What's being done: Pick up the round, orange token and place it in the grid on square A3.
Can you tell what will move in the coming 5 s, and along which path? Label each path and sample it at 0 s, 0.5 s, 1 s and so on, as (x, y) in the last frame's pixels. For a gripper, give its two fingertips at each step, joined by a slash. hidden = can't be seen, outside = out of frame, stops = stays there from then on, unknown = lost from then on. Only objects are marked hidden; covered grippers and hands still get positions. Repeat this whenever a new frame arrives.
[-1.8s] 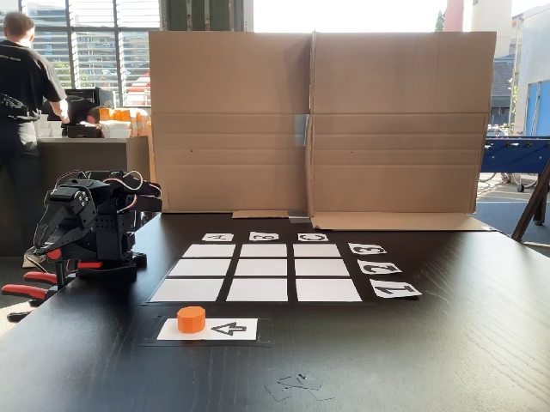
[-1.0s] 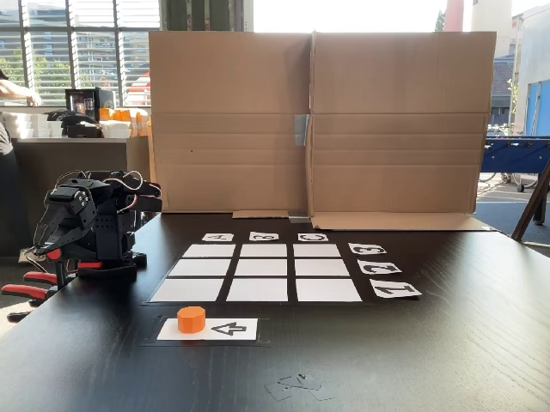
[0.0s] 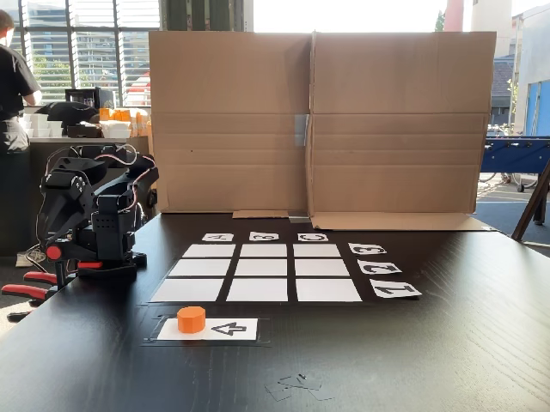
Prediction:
round orange token: (192, 319) (192, 319) (192, 319) (192, 319) (192, 319) (192, 319) (192, 319) (188, 320) (184, 321) (190, 302) (202, 271)
black robot gripper: (40, 251)/(40, 245) (40, 250)/(38, 242) (52, 249)/(69, 221) (86, 256)/(140, 233) (132, 275)/(190, 253) (159, 297)/(217, 278) (167, 306)/(225, 287) (167, 312)/(214, 298) (168, 318)/(203, 310) (176, 302)/(204, 295) (189, 271)/(212, 262)

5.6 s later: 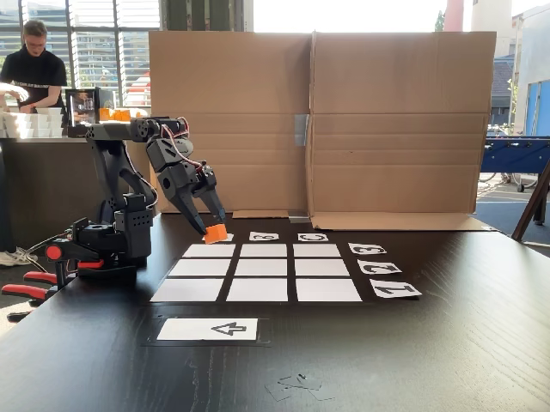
round orange token: (216, 233) (218, 226) (216, 221) (212, 223) (213, 233) (213, 239) (211, 245) stops
black robot gripper: (205, 234)/(223, 221) (212, 227)/(221, 217) (213, 222)/(217, 214) (210, 225)/(213, 217) (211, 236)/(214, 227) (212, 243)/(214, 234) (208, 248)/(211, 238) (221, 229)/(229, 205) (239, 165)/(244, 124) (144, 151)/(148, 113) (62, 190)/(64, 174)

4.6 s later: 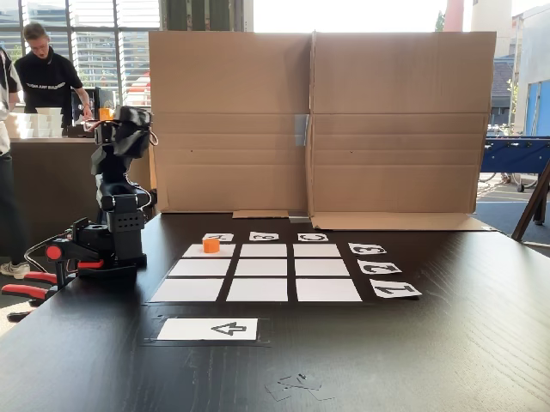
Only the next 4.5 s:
black robot gripper: (119, 151)/(123, 114) (47, 199)/(49, 189) (42, 226)/(43, 218) (38, 248)/(39, 241) stops

